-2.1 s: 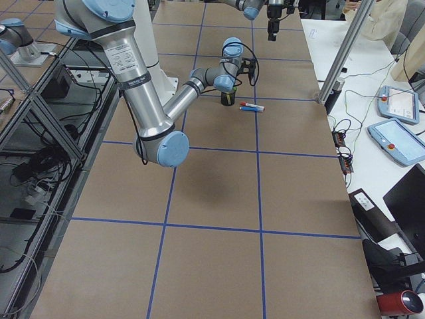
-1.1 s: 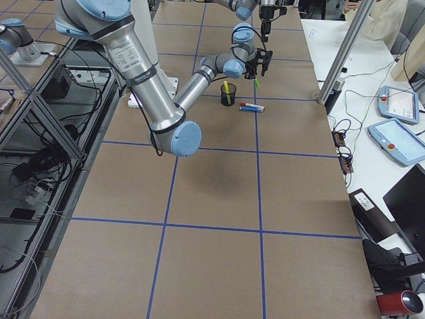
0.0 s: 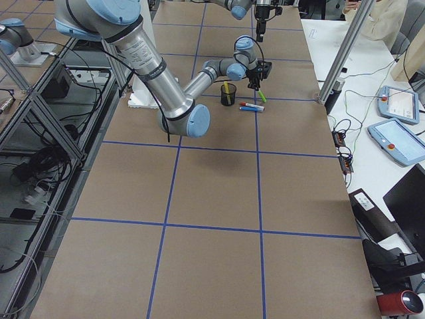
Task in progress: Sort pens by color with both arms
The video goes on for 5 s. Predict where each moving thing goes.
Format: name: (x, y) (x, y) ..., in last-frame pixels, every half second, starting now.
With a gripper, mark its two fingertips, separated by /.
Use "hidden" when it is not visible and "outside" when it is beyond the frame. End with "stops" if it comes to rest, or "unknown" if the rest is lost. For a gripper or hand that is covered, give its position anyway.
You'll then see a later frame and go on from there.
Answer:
robot's left gripper: (257, 42)/(260, 43) (257, 42)/(259, 43) (257, 43)/(259, 44) (251, 52)/(252, 53) (242, 59)/(244, 61) (233, 69)/(237, 72) (227, 78)/(231, 81) (221, 82)/(225, 85) (222, 82)/(225, 84) (226, 81)/(229, 84) (226, 82)/(228, 84)
robot's right gripper: (258, 88)/(257, 90) (256, 87)/(255, 90) (254, 81)/(251, 92) (259, 86)/(254, 100) (265, 94)/(262, 107) (267, 101)/(267, 114) stops

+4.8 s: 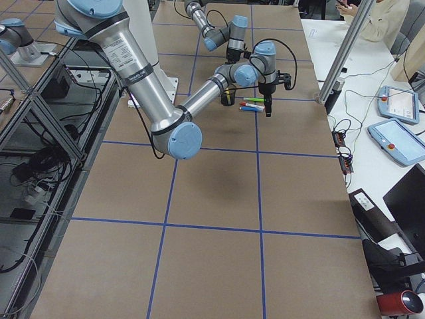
robot's left gripper: (226, 82)/(229, 84) (225, 82)/(228, 84) (225, 82)/(227, 84) (224, 83)/(226, 85) (225, 84)/(226, 85) (225, 83)/(226, 84) (221, 80)/(222, 81) (225, 70)/(226, 71) (237, 56)/(238, 56) (249, 49)/(250, 49) (263, 55)/(265, 55)

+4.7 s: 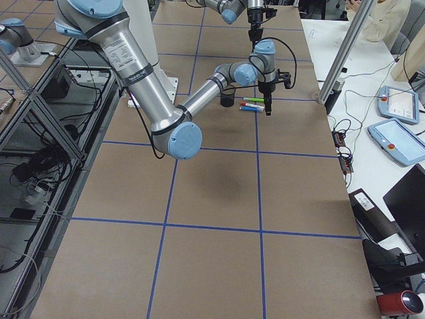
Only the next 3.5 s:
robot's left gripper: (255, 50)/(256, 50) (264, 62)/(266, 62) (257, 76)/(258, 76) (251, 81)/(251, 82) (248, 82)/(249, 84) (254, 64)/(256, 67) (266, 30)/(264, 33) outside/(264, 2)
robot's right gripper: (267, 103)/(268, 115) (267, 103)/(268, 115) (267, 103)/(268, 115) (267, 102)/(268, 114) (267, 102)/(268, 114) (274, 106)/(276, 119) (286, 124)/(292, 140) (292, 153)/(301, 173)

